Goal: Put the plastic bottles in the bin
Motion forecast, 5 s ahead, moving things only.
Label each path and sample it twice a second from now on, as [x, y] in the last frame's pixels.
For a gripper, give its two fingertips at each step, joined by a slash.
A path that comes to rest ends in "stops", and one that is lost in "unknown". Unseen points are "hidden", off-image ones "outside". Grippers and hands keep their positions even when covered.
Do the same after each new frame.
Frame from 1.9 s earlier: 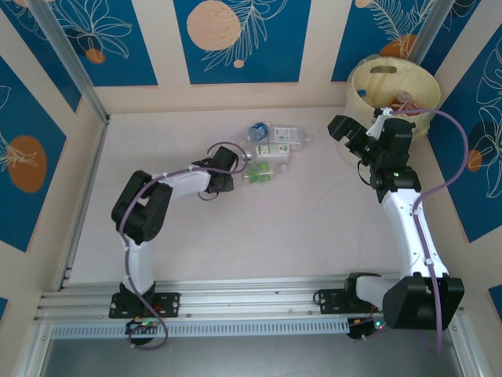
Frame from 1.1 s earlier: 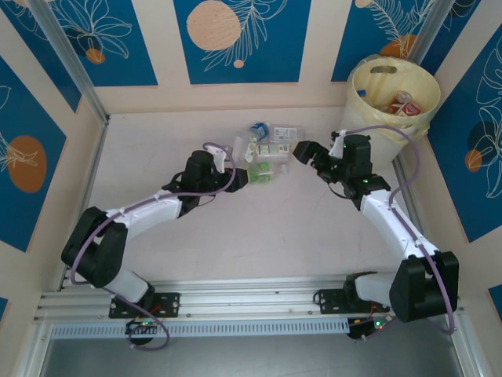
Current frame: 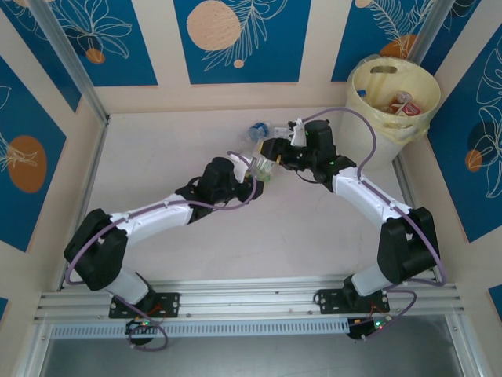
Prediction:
clear bottle with green neck band: [264, 160] [268, 159] [302, 146] [342, 112] [379, 80] hidden hidden hidden hidden hidden hidden
robot's left gripper: [255, 179]/[263, 184] [244, 172]/[267, 183] [215, 173]/[241, 176] [205, 172]/[232, 169] [200, 177]/[226, 172] [195, 179]/[221, 174] [195, 180]/[220, 173] [196, 184]/[221, 177] [194, 185]/[218, 177] [238, 164]/[259, 177] [248, 168]/[262, 183]
robot's right gripper: [259, 149]/[269, 154] [270, 148]/[279, 152] [305, 130]/[316, 134] [341, 103]/[355, 107] [390, 63]/[405, 71] [394, 66]/[408, 75] [387, 87]/[409, 103] [384, 92]/[410, 109] [324, 98]/[352, 97] [300, 133]/[324, 128] [309, 144]/[335, 140]

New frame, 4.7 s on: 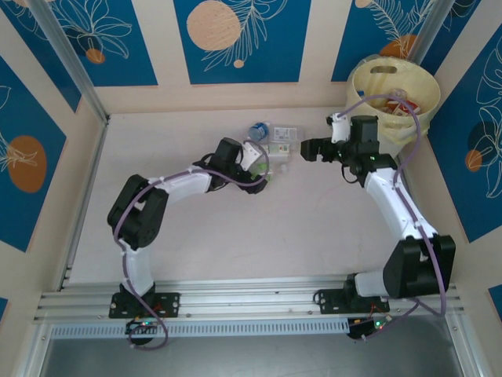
small bottle with lime green label: [264, 172] [266, 175] [268, 178] [269, 176] [271, 172] [272, 169] [272, 166] [281, 158] [322, 133] [363, 108] [394, 90]
robot's left gripper: [245, 165]/[263, 181] [249, 167]/[261, 180] [247, 186]/[260, 200] [254, 182]/[262, 190] [259, 182]/[267, 189] [261, 175]/[270, 181] [264, 174]/[273, 180] [264, 174]/[272, 180] [245, 167]/[264, 181] [234, 174]/[255, 186] [228, 173]/[250, 184]
robot's right gripper: [304, 145]/[329, 141] [309, 144]/[336, 140] [311, 143]/[337, 140] [311, 142]/[337, 140] [296, 151]/[314, 164] [275, 152]/[289, 168] [272, 149]/[283, 162] [271, 155]/[277, 162] [340, 89]/[353, 92] [399, 84]/[412, 92] [401, 69]/[414, 88]

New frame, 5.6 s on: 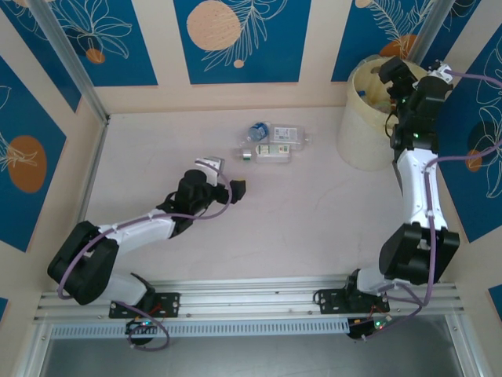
long bottle with white label: [266, 153] [266, 153] [266, 153] [264, 158] [270, 133] [346, 73] [376, 57] [385, 60] hidden hidden [376, 80]
robot's left gripper: [218, 174]/[242, 180] [204, 178]/[228, 176] [190, 183]/[215, 178] [190, 185]/[214, 178] [191, 187]/[214, 180] [195, 189]/[217, 182] [194, 187]/[217, 180] [194, 187]/[217, 180] [196, 190]/[218, 182] [198, 184]/[221, 177] [224, 151]/[247, 152]
robot's right gripper: [392, 62]/[410, 82] [279, 113]/[297, 101] [263, 158]/[269, 140] [267, 170]/[270, 157] [277, 145]/[282, 131] [344, 87]/[362, 79] [360, 68]/[378, 65] [378, 78]/[396, 78] [397, 89]/[427, 99] [392, 88]/[421, 101] [354, 87]/[386, 88]

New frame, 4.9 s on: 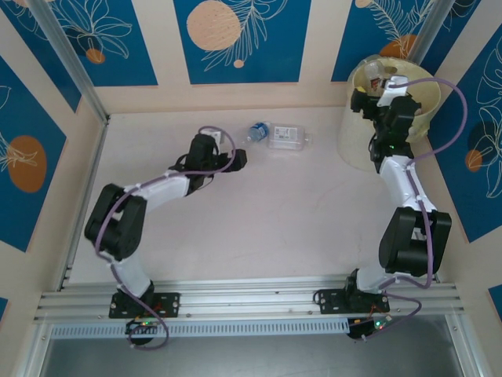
bottle with blue label: [255, 134] [253, 137] [252, 140] [254, 141] [263, 139] [274, 145] [308, 136] [380, 103] [386, 92] [380, 94] [380, 96]
robot's left gripper: [219, 157]/[242, 155] [234, 138]/[256, 143] [242, 145]/[256, 147] [232, 150]/[245, 153] [250, 157]/[259, 157] [267, 163]/[273, 163] [263, 165]/[274, 165] [260, 168]/[272, 168] stops
robot's right gripper: [362, 88]/[394, 91] [331, 93]/[363, 91] [323, 125]/[355, 120] [309, 147]/[333, 149] [281, 139]/[290, 153] [268, 127]/[275, 138] [307, 115]/[316, 122] [395, 86]/[397, 99] [413, 75]/[413, 91] [396, 68]/[404, 91] [371, 52]/[396, 70]

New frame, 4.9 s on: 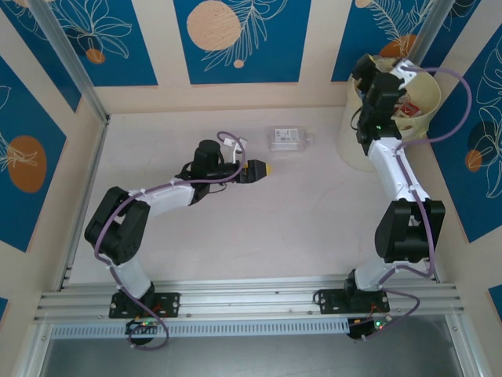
bottle with blue label: [380, 95] [380, 98] [385, 99] hidden [394, 94] stops
wide square clear bottle: [289, 138] [289, 138] [289, 138] [289, 138] [289, 138] [289, 141] [289, 143] [289, 145] [287, 150] [280, 166] [276, 182]
robot's left gripper: [258, 170]/[270, 169] [256, 171]/[269, 170] [255, 173]/[268, 171] [254, 174]/[267, 171] [250, 175]/[263, 172] [238, 176]/[252, 170] [236, 176]/[250, 170] [234, 180]/[249, 174] [232, 179]/[247, 172] [232, 179]/[247, 173] [248, 184]/[259, 172]
robot's right gripper: [372, 59]/[394, 78] [375, 47]/[403, 63] [365, 74]/[386, 91] [357, 71]/[382, 86] [325, 76]/[348, 84] [276, 124]/[297, 115] [276, 140]/[296, 133] [269, 164]/[288, 156] [280, 141]/[300, 132] [271, 168]/[290, 160] [264, 184]/[282, 173]

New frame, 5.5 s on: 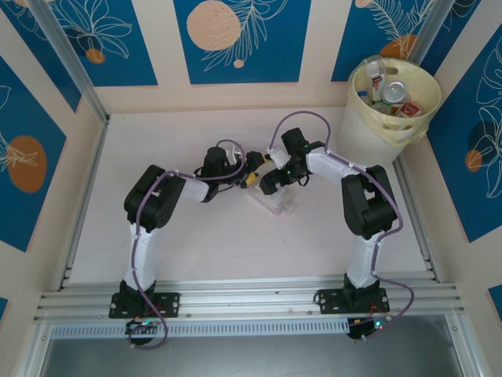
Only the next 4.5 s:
bottle with blue label: [394, 94] [394, 94] [394, 94] [394, 94] [393, 93] [388, 92] [388, 92] hidden hidden [376, 92]
wide square clear bottle: [271, 198] [271, 201] [271, 202] [270, 200] [268, 197] [268, 192] [282, 189] [358, 125] [403, 89] [401, 94]
robot's left gripper: [260, 175]/[268, 161] [250, 177]/[258, 162] [246, 198]/[257, 184] [256, 205]/[266, 190] [256, 197]/[265, 180] [255, 194]/[264, 177] [239, 188]/[249, 173] [233, 189]/[245, 175] [231, 193]/[243, 179] [231, 193]/[243, 179]
robot's right gripper: [264, 190]/[283, 178] [264, 195]/[283, 184] [268, 195]/[289, 186] [268, 200]/[289, 193] [261, 208]/[281, 196] [260, 199]/[278, 191] [275, 194]/[292, 191] [365, 108]/[383, 117] [399, 87]/[411, 104] [409, 77]/[422, 100]

